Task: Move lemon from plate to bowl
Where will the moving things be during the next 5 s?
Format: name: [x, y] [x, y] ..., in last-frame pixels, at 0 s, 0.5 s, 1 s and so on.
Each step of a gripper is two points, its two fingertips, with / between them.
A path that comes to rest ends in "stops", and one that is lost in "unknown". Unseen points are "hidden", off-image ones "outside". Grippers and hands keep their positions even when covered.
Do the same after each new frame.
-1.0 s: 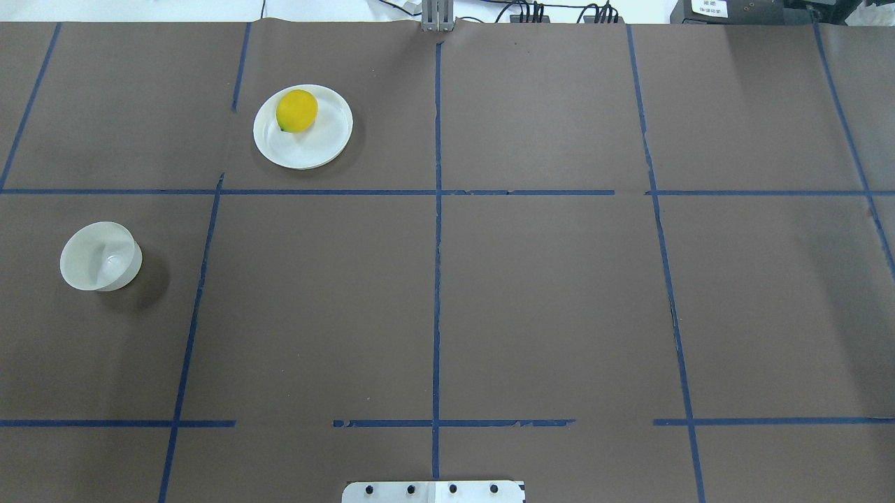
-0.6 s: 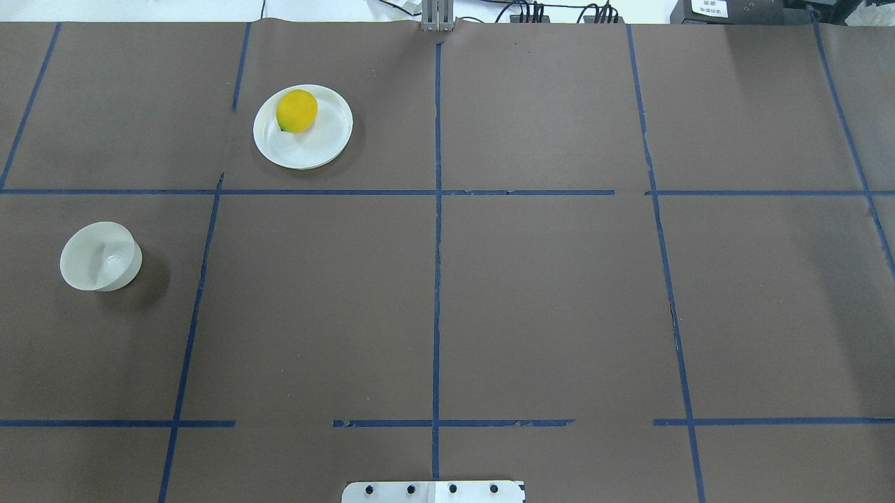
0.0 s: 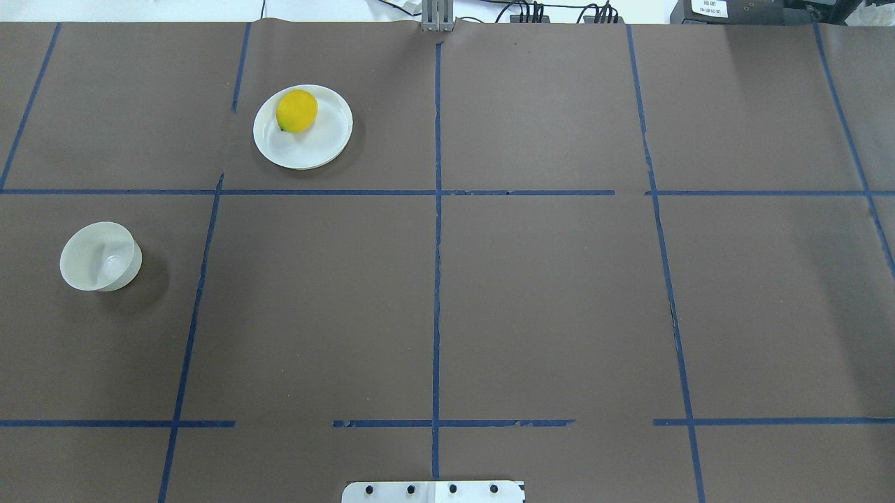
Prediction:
yellow lemon: [296, 110] [296, 110] [296, 110] [296, 110] [296, 110] [295, 107] [291, 101] [288, 94] [244, 105] [150, 165] [109, 212]
robot's left gripper: outside outside/[11, 140] [134, 112]/[186, 122] [226, 94]/[274, 96] [259, 111]/[304, 112] [270, 112]/[314, 113] [281, 123]/[324, 123] [285, 113]/[315, 113] [238, 113]/[270, 111] [153, 170]/[188, 169] [62, 237]/[100, 237]

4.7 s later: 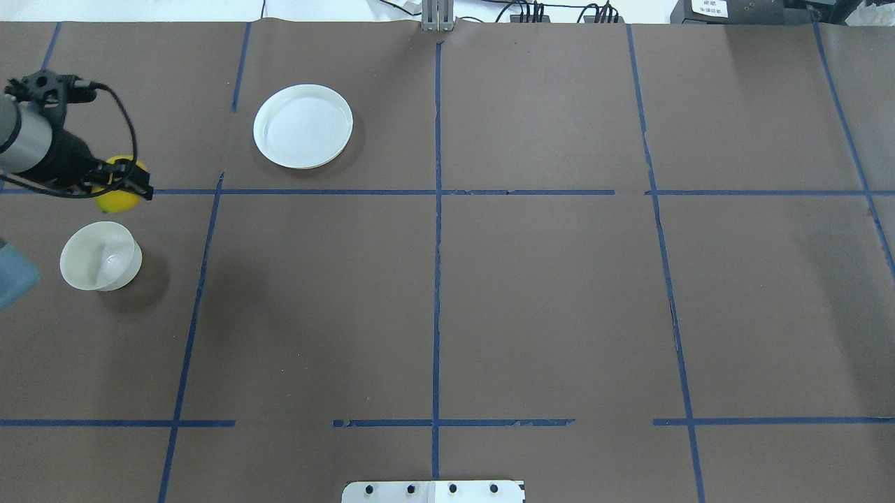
yellow lemon: [119, 186] [105, 223] [90, 260] [87, 266] [97, 257] stops
robot's left gripper: [117, 193]/[154, 192] [56, 248]/[94, 249] [62, 258]/[101, 259] [62, 254]/[113, 256] [30, 223]/[79, 230] outside outside outside outside outside outside

